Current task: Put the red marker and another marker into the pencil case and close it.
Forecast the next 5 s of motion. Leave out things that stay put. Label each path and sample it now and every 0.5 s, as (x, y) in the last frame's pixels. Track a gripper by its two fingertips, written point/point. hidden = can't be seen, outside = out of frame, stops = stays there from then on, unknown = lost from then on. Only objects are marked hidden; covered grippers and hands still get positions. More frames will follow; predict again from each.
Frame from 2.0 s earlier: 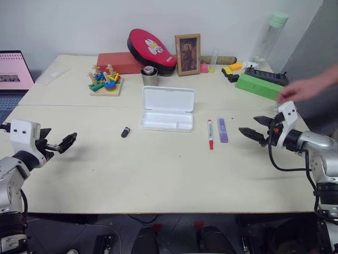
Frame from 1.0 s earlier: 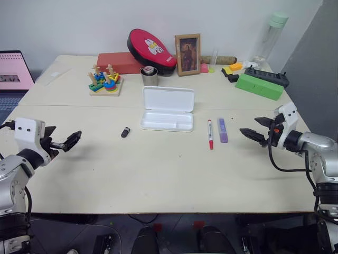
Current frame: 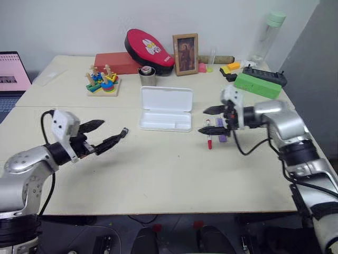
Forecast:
white plastic pencil case: (167, 109) (167, 109) (167, 109) (166, 110) (171, 110) (162, 119) (161, 136) (166, 137) (164, 143) stops
left gripper: (105, 121)/(123, 135) (115, 124)/(132, 139) (125, 128)/(142, 143) (124, 126)/(141, 141) (124, 125)/(140, 140) (112, 133)/(130, 147) (111, 139)/(129, 155) (112, 138)/(130, 153) (114, 139)/(130, 154) (126, 138)/(141, 155) (147, 134)/(160, 152)
right gripper: (203, 112)/(198, 130) (190, 116)/(186, 134) (178, 121)/(173, 138) (176, 126)/(173, 138) (176, 130)/(175, 134) (177, 138)/(176, 142) (180, 153)/(179, 159) (181, 157)/(180, 162) (180, 163)/(178, 169) (187, 145)/(182, 160) (204, 130)/(194, 148)

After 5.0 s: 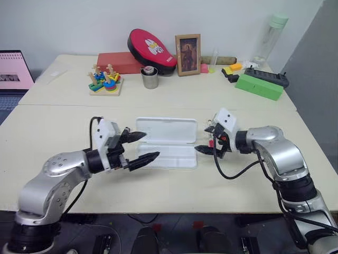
red and white marker: (210, 134) (210, 134) (210, 134) (208, 126) (203, 102) (164, 139) (164, 151) (166, 150) (165, 153) stops
left gripper: (147, 134)/(160, 152) (156, 134)/(169, 152) (166, 133)/(179, 152) (166, 131)/(178, 150) (149, 133)/(163, 150) (126, 143)/(142, 158) (125, 144)/(142, 160) (144, 133)/(160, 150) (170, 122)/(185, 139) (175, 121)/(189, 140) (174, 123)/(189, 141)
right gripper: (204, 130)/(194, 148) (208, 133)/(198, 145) (212, 135)/(202, 141) (212, 128)/(207, 131) (209, 105)/(204, 109) (170, 137)/(169, 143) (169, 145)/(168, 153) (170, 106)/(160, 128) (229, 107)/(212, 121) (228, 130)/(212, 135) (225, 129)/(217, 133)

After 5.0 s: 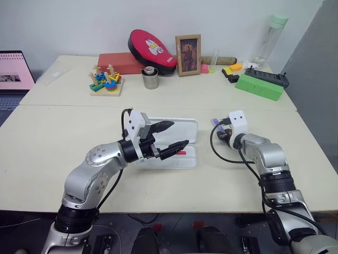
purple highlighter: (220, 130) (196, 87) (154, 155) (154, 158) stops
small black USB stick: (125, 132) (125, 132) (125, 132) (125, 132) (125, 132) (125, 132) (125, 132) (125, 132) (114, 129) (132, 106) (184, 151)
left gripper: (174, 123)/(189, 141) (140, 142)/(156, 157) (110, 167)/(129, 180) (111, 163)/(131, 176) (108, 150)/(129, 161) (104, 136)/(126, 141) (110, 134)/(130, 134) (119, 133)/(130, 134) (111, 130)/(118, 131) (130, 106)/(135, 109) (183, 149)/(185, 153)
right gripper: (225, 129)/(217, 133) (203, 89)/(196, 96) (158, 150)/(155, 161) (157, 153)/(154, 164) (154, 143)/(150, 161) (155, 120)/(148, 143) (162, 99)/(151, 121) (158, 97)/(147, 120) (161, 96)/(149, 119) (182, 104)/(173, 127) (209, 130)/(202, 153)

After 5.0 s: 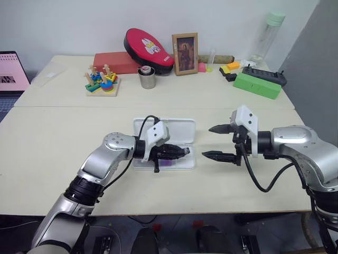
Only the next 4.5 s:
white plastic pencil case: (166, 143) (166, 143) (166, 143) (166, 143) (166, 143) (166, 143) (164, 152) (165, 156) stops
small black USB stick: (184, 151) (185, 160) (184, 162) (184, 162) (184, 162) (184, 162) (184, 162) hidden hidden hidden
left gripper: (183, 149)/(185, 153) (183, 157)/(186, 162) (185, 154)/(188, 168) (169, 133)/(179, 150) (135, 124)/(152, 138) (126, 124)/(145, 136) (126, 132)/(143, 146) (128, 136)/(144, 150) (123, 132)/(140, 145) (114, 123)/(133, 134)
right gripper: (209, 130)/(202, 153) (210, 129)/(202, 151) (211, 127)/(201, 150) (202, 101)/(191, 122) (190, 100)/(184, 110) (182, 110)/(181, 112) (173, 130)/(173, 133) (168, 158)/(167, 160) (169, 146)/(168, 148) (171, 124)/(170, 127)

